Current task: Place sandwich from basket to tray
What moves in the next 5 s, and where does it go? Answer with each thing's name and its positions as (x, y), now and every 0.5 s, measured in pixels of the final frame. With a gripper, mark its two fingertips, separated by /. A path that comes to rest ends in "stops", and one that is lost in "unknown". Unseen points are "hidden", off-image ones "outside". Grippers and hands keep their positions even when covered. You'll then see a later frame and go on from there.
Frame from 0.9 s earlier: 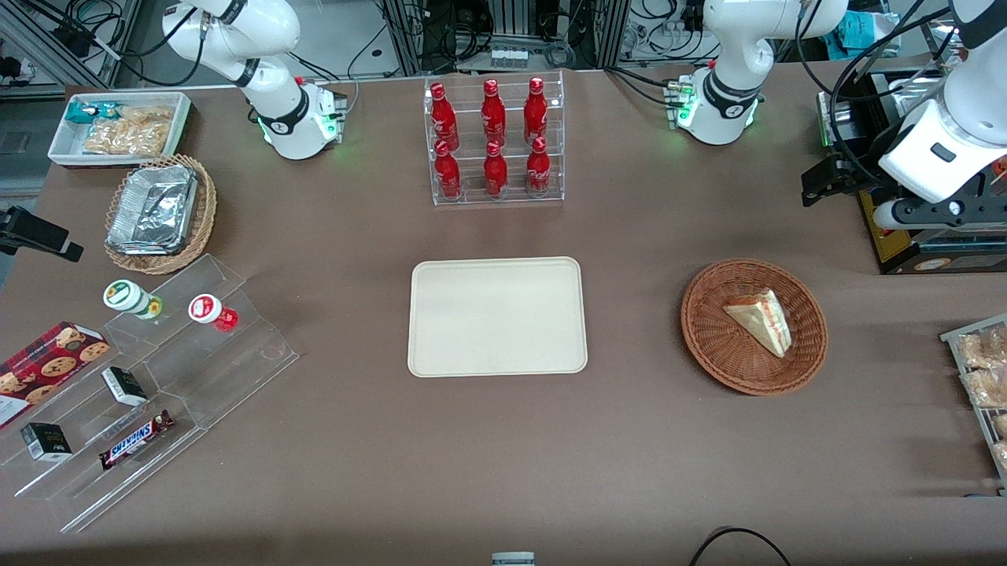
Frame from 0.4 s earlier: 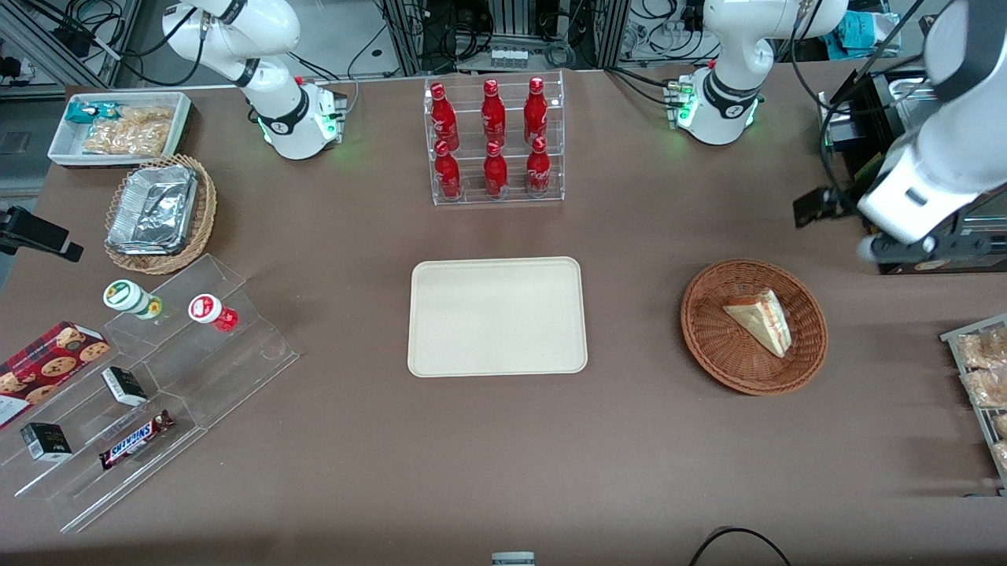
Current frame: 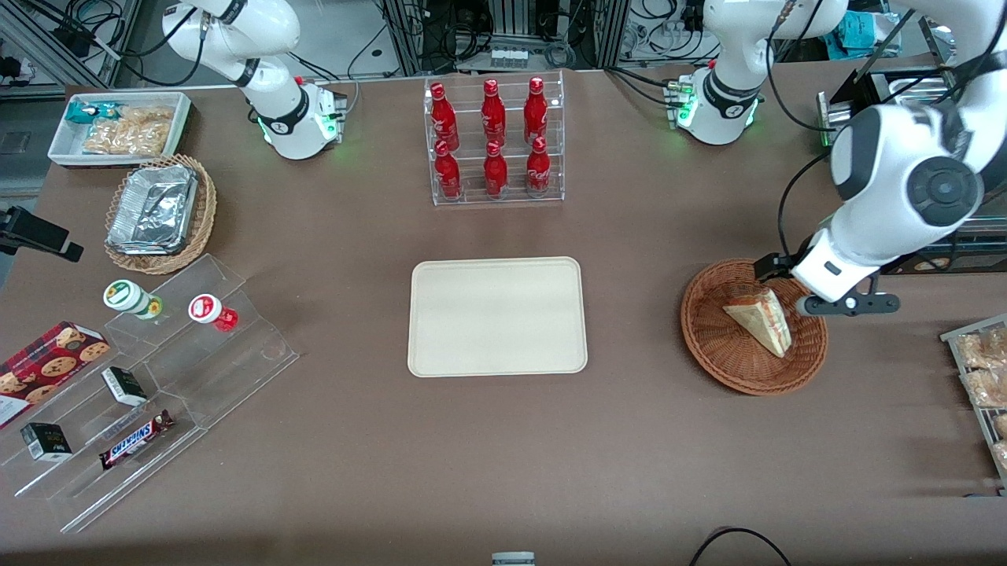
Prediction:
wrapped triangular sandwich: (761, 321) (761, 321) (760, 321) (733, 320) (705, 320) (663, 319) (597, 317) (531, 315) (495, 317) stops
gripper: (764, 278)/(816, 276) (766, 294)/(807, 276) (758, 318)/(780, 285) (752, 321)/(760, 300) (743, 301)/(750, 295) (645, 301)/(652, 299) (546, 302)/(553, 300) (498, 296)/(504, 294) (492, 303)/(501, 300) (477, 301)/(511, 290) (536, 303)/(579, 285)

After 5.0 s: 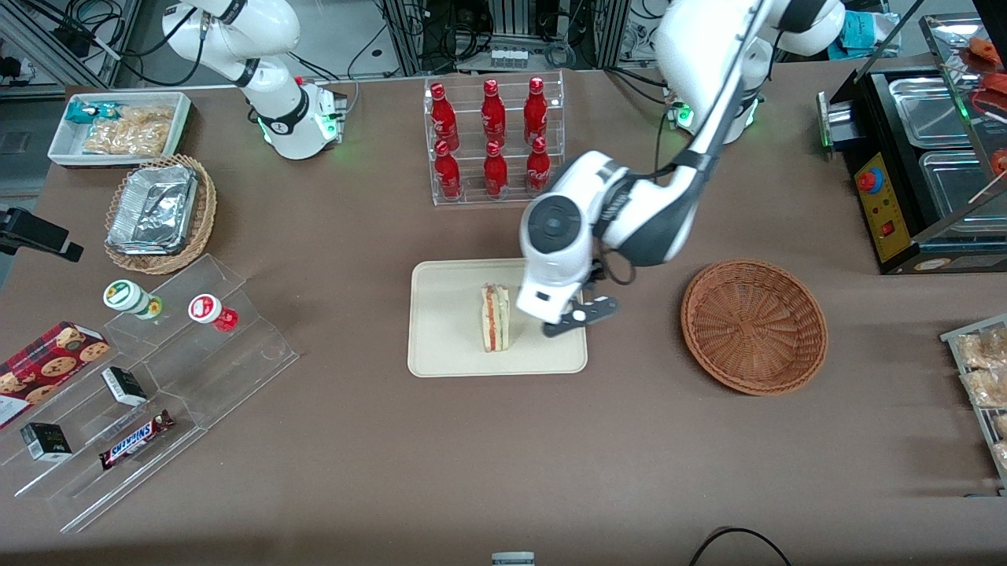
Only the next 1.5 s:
gripper: (543, 303)/(587, 286) (644, 281)/(693, 270) (725, 232)/(780, 229) (812, 213)/(876, 214)

